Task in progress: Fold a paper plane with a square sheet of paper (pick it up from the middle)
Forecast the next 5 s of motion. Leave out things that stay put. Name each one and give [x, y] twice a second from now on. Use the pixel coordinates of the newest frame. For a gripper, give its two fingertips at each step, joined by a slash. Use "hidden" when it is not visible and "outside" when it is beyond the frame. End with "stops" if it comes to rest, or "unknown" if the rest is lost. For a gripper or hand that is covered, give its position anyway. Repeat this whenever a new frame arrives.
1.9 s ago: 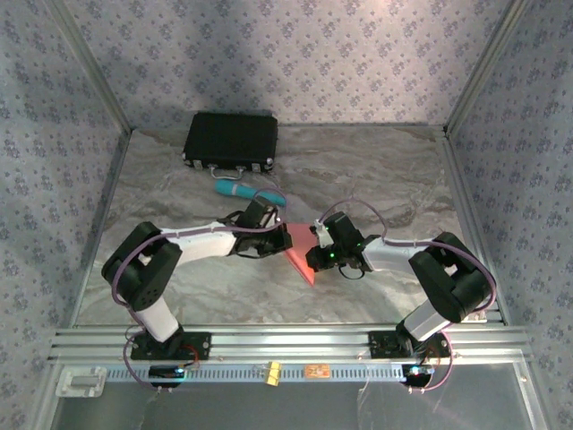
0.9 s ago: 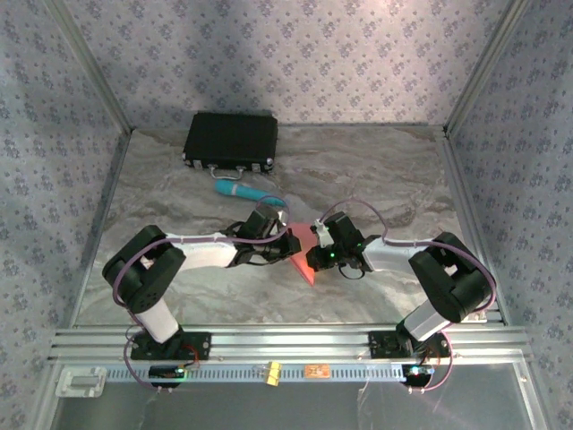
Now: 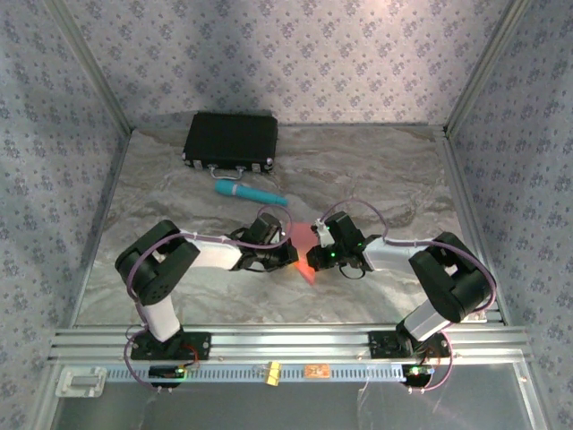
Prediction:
robot's right gripper: [308, 260]/[308, 260] [309, 253]/[319, 252] [300, 272]/[301, 272] [300, 275]/[300, 275] [306, 282]/[306, 281] [312, 285]/[313, 285] [305, 273]/[305, 273] [309, 278]/[309, 278] stops

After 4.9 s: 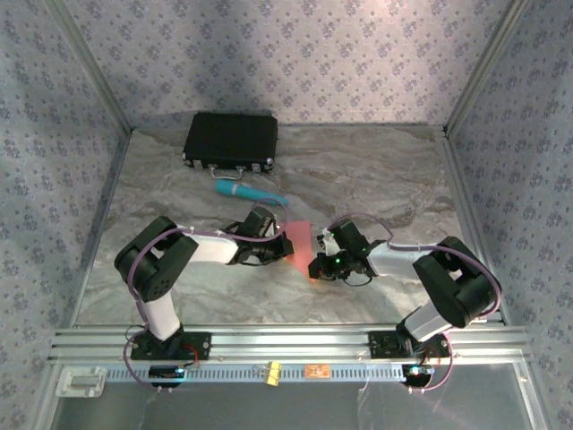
robot's left gripper: [291, 251]/[292, 251] [290, 249]/[290, 249] [290, 249]/[291, 249] [290, 249]/[291, 249] [291, 250]/[291, 250] [294, 249]/[295, 249] [299, 255]/[299, 255] [289, 249]/[289, 249] [274, 245]/[274, 245] [285, 235]/[286, 234] [286, 251]/[287, 251]
robot's right gripper: [309, 276]/[309, 276] [301, 267]/[301, 267] [300, 271]/[300, 271] [311, 281]/[311, 281] [302, 267]/[302, 267] stops

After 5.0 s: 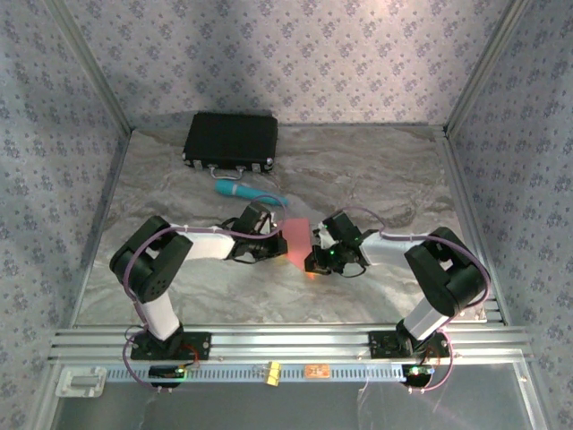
robot's right gripper: [305, 270]/[305, 270] [290, 263]/[290, 263] [308, 276]/[308, 276] [320, 271]/[322, 271] [320, 259]/[332, 260] [318, 256]/[328, 258] [320, 254]/[330, 255] [321, 253]/[331, 255] [321, 250]/[332, 252] [322, 249]/[334, 250] [314, 257]/[326, 251]

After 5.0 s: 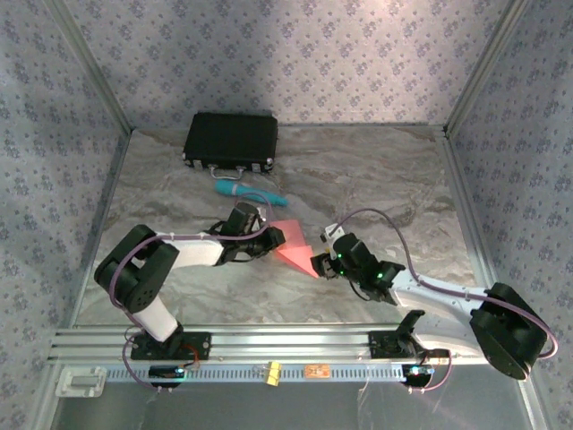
robot's left gripper: [280, 243]/[284, 240] [285, 240]/[288, 238] [286, 239]/[290, 236] [287, 239]/[289, 237] [287, 238]/[289, 237] [287, 238]/[289, 237] [287, 238]/[289, 237] [287, 238]/[289, 237] [287, 238]/[289, 237] [277, 240]/[289, 231] [270, 236]/[283, 227]
robot's right gripper: [314, 257]/[326, 252] [305, 268]/[314, 258] [299, 266]/[306, 256] [300, 263]/[306, 256] [300, 263]/[307, 255] [301, 261]/[306, 256] [302, 261]/[305, 258] [303, 261]/[305, 259] [304, 261]/[305, 260] [303, 261]/[303, 261] [300, 260]/[301, 260]

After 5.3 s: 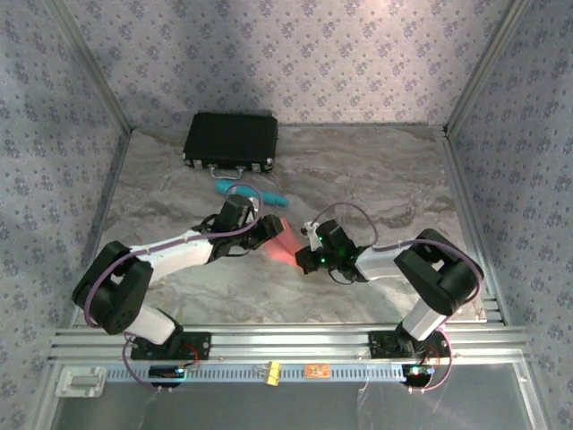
robot's left gripper: [271, 236]/[282, 228] [276, 237]/[278, 235] [280, 238]/[281, 238] [276, 246]/[277, 245] [277, 242]/[279, 241] [277, 247]/[279, 246] [281, 243]/[282, 242] [281, 246]/[283, 244] stops
robot's right gripper: [296, 257]/[296, 257] [292, 259]/[292, 259] [291, 263]/[291, 263] [289, 265]/[290, 265] [288, 266]/[288, 266] [289, 265]/[289, 265] [289, 264]/[289, 265] [289, 264]/[289, 264] [289, 264]/[289, 265] [291, 267]/[293, 268] [295, 271]/[296, 271]

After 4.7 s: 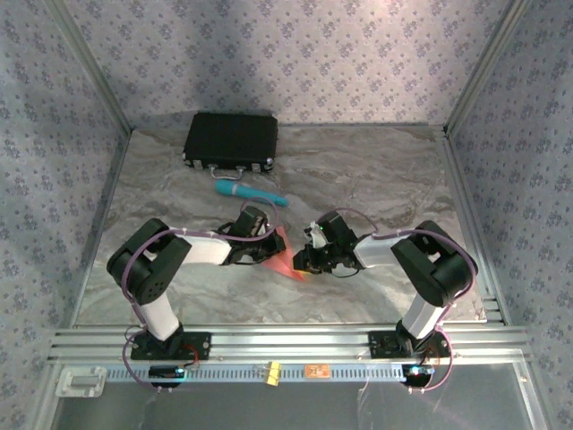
robot's right gripper: [292, 268]/[295, 269] [295, 271]/[296, 271] [300, 276]/[301, 276] [299, 276]/[302, 276] [302, 278]/[303, 278] [303, 279]/[305, 279] [305, 280]/[307, 281] [306, 281]/[308, 282] [308, 283]/[309, 283] [302, 268]/[302, 268] [289, 270]/[290, 270]

